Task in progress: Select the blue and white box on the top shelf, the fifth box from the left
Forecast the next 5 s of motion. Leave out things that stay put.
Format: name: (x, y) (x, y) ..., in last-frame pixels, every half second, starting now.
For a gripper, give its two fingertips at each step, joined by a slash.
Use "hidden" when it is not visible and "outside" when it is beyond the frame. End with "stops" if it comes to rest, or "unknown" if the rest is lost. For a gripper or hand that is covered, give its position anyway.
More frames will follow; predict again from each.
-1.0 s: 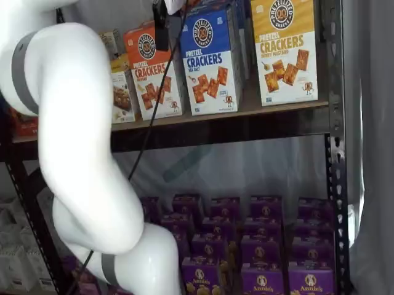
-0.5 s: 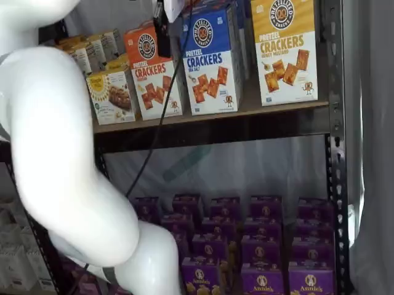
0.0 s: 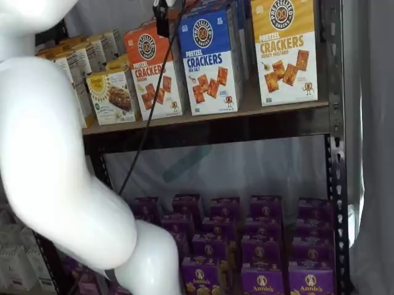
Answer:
blue and white cracker box: (211, 60) (211, 60) (211, 60) (210, 60) (209, 61) (209, 62) (208, 62) (207, 62) (205, 62) (201, 63) (197, 63)
robot gripper: (163, 36)/(173, 33) (176, 28)/(183, 25) (186, 34)/(192, 29) (190, 38)/(197, 31) (192, 40)/(198, 33) (194, 43)/(199, 36) (195, 46)/(199, 39) (195, 47)/(199, 41) (193, 46)/(197, 40) (188, 45)/(193, 39) (183, 44)/(189, 39)

